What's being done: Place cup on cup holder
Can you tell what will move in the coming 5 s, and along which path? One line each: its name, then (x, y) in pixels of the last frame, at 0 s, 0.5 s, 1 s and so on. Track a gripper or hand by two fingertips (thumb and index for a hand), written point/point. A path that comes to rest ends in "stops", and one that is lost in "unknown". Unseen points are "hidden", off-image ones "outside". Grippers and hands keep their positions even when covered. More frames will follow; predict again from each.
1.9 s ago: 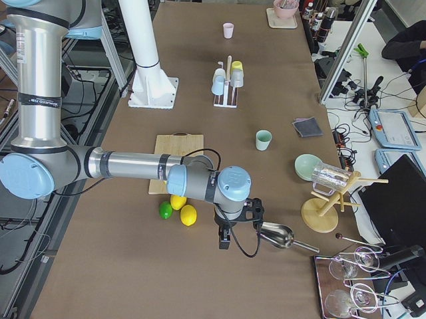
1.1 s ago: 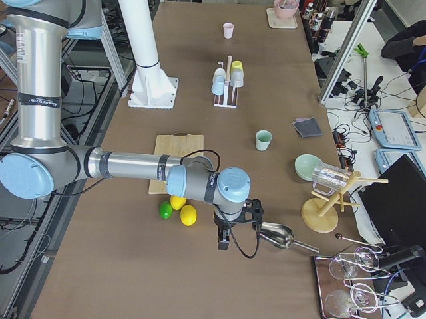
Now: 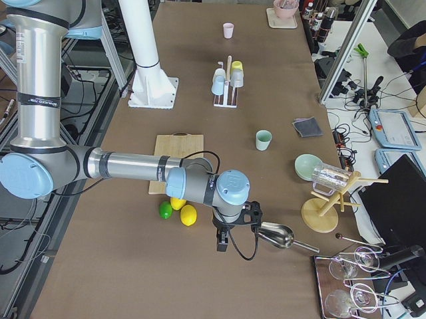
robot's left gripper: outside outside outside/(231, 1) (232, 2)/(230, 9) (224, 2)/(223, 10) (219, 4)/(219, 12) (220, 7)/(219, 15) (228, 13)/(223, 20) (236, 16)/(228, 22) (238, 20)/(231, 25) (237, 23)/(229, 28)
robot's right gripper: (221, 220)/(220, 245) (221, 220)/(220, 245) (221, 220)/(221, 245) (228, 214)/(228, 239) (244, 193)/(246, 216) (247, 159)/(249, 178) (251, 139)/(252, 155) (272, 129)/(274, 144) (289, 125)/(293, 139) (294, 127)/(299, 141) (290, 126)/(298, 140)

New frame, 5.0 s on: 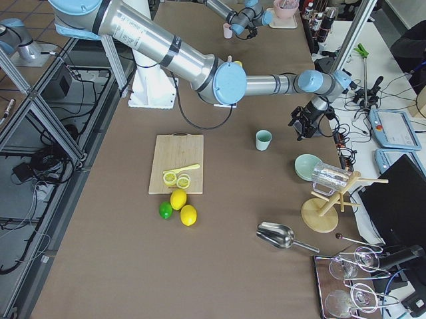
mint green cup: (264, 140) (264, 140) (264, 140) (263, 140) (263, 140) (263, 140) (262, 140) (262, 140) (270, 132) (278, 124) (284, 111)
pale pink cup: (228, 31) (228, 31) (228, 31) (228, 31) (228, 31) (228, 31) (229, 29) (230, 28) (230, 32) (230, 36) (230, 40)
robot's left gripper: (237, 23)/(229, 28) (236, 24)/(228, 28) (235, 24)/(227, 29) (234, 25)/(226, 29) (232, 24)/(224, 29) (230, 24)/(223, 28) (229, 23)/(222, 27) (230, 23)/(225, 26) (228, 28)/(222, 30) (232, 37)/(225, 38) (231, 41)/(223, 43)
robot's right gripper: (289, 126)/(297, 140) (281, 130)/(289, 143) (274, 131)/(282, 144) (266, 133)/(274, 145) (260, 135)/(269, 147) (257, 137)/(267, 149) (255, 137)/(265, 149) (256, 139)/(263, 148) (264, 136)/(271, 144) (275, 122)/(283, 130) (281, 110)/(288, 118)

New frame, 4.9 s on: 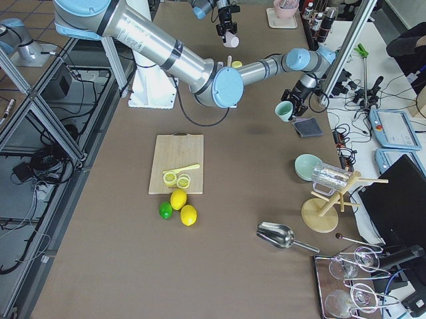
mint green cup: (284, 111) (284, 110) (283, 109) hidden hidden hidden hidden hidden hidden (245, 71) (244, 73)
pale pink cup: (231, 41) (224, 36) (220, 45) (221, 47) (222, 49) (222, 51) (222, 53) (222, 55) (222, 57) (222, 59) (221, 63)
robot's left gripper: (232, 42)/(224, 43) (225, 37)/(217, 39) (222, 46)/(214, 49) (221, 51)/(214, 55) (224, 50)/(218, 54) (225, 52)/(219, 56) (225, 55)/(218, 59) (225, 56)/(218, 60) (225, 59)/(218, 63) stops
robot's right gripper: (281, 112)/(288, 120) (282, 109)/(290, 117) (284, 104)/(292, 113) (278, 97)/(286, 105) (272, 86)/(280, 94) (255, 74)/(264, 82) (251, 63)/(261, 70) (257, 60)/(267, 67) (250, 62)/(260, 70) (244, 65)/(253, 72) (241, 68)/(250, 75)

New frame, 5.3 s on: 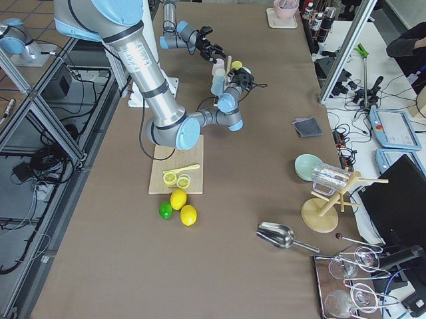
mint green cup: (243, 75) (242, 77) (239, 82) (236, 86) stops
person's hand: outside outside outside outside outside (423, 41)/(425, 47) (421, 44)/(425, 51) (422, 45)/(424, 49) (414, 49)/(414, 53) (406, 53)/(404, 57) (398, 56)/(393, 61)
robot's left gripper: (225, 57)/(216, 63) (222, 50)/(213, 55) (226, 49)/(218, 54) (236, 33)/(233, 39) (237, 15)/(238, 20) outside/(235, 1) outside stops
robot's right gripper: (241, 69)/(250, 76) (240, 70)/(249, 78) (241, 70)/(253, 81) (259, 70)/(272, 80) (276, 79)/(286, 92) (273, 92)/(278, 107) (247, 106)/(249, 123) (225, 129)/(225, 147) (224, 174)/(230, 192) (223, 199)/(225, 221) (226, 211)/(227, 235)

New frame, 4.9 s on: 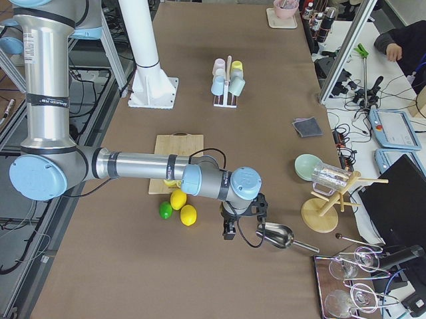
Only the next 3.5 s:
person's hand: (400, 56)/(395, 60) (389, 58)/(384, 63) (379, 60)/(372, 65) (372, 60)/(364, 61) (366, 60)/(356, 56) stops

